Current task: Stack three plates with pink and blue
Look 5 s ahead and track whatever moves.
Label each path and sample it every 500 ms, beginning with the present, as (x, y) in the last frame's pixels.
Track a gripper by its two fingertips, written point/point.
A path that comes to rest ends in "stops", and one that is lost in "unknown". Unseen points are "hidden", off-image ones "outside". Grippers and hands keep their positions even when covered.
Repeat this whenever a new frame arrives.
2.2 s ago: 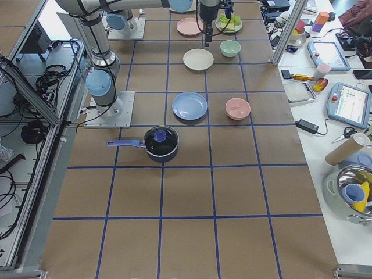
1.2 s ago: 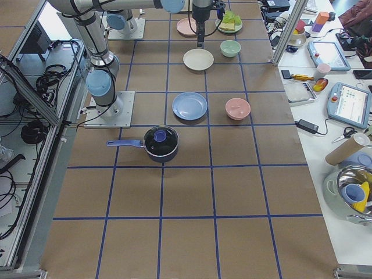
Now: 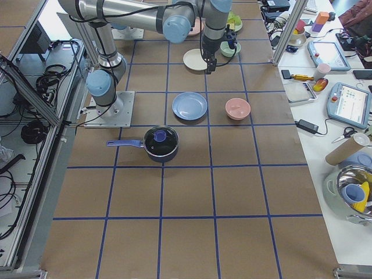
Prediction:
pink plate: (189, 27) (189, 27) (189, 27) (192, 28) (198, 32) (204, 35) (204, 43) (201, 50) (198, 56) stops
robot's left gripper: (189, 23)/(191, 31) (188, 30)/(188, 37) (189, 34)/(189, 35) (191, 34)/(191, 35) (198, 34)/(198, 34) (204, 41)/(204, 41) (205, 52)/(204, 53) (201, 62)/(201, 62) (196, 64)/(196, 65) stops
robot's right gripper: (205, 60)/(208, 75) (199, 81)/(203, 95) (197, 96)/(200, 109) (194, 104)/(197, 116) (194, 107)/(196, 118) (193, 110)/(195, 119) (193, 115)/(195, 124) (191, 115)/(192, 124) stops

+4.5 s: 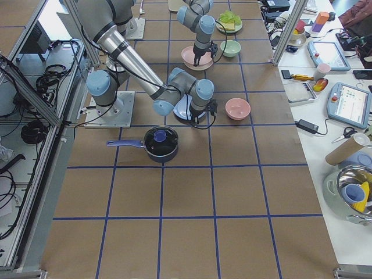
blue plate: (189, 106) (190, 106) (190, 105) (190, 105) (190, 105) (192, 103) (196, 97) (199, 92) (202, 83) (205, 72) (207, 61)
robot's left gripper: (196, 64)/(196, 64) (197, 62)/(197, 65) (205, 43)/(204, 53) (212, 10)/(212, 19) outside outside outside stops
robot's right gripper: (192, 116)/(192, 122) (192, 116)/(192, 122) (192, 117)/(192, 122) (192, 118)/(192, 121) (192, 119)/(192, 120) (192, 119)/(192, 120) (194, 115)/(194, 115) (197, 108)/(197, 109) (203, 96)/(203, 96) (208, 82)/(208, 83) (206, 70)/(206, 70)

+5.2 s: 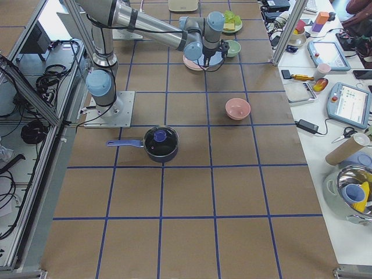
blue plate: (208, 56) (206, 54) (204, 53) (202, 54) (200, 55) (200, 56) stops
robot's right gripper: (205, 66)/(205, 67) (203, 63)/(203, 63) (201, 61)/(201, 61) (200, 61)/(200, 61) (199, 63)/(199, 63) (199, 64)/(199, 64) (199, 64)/(199, 65) (199, 65)/(198, 65) (198, 64)/(198, 65) (199, 62)/(198, 68) (204, 55)/(204, 67)

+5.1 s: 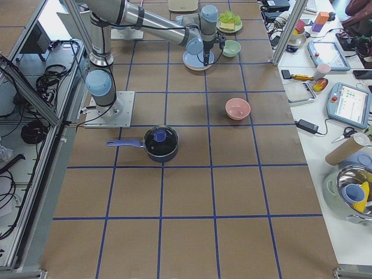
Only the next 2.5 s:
robot's right gripper: (206, 54)/(205, 65) (213, 44)/(214, 55) (209, 40)/(212, 51) (205, 38)/(207, 49) (202, 35)/(204, 47) (198, 34)/(200, 46)

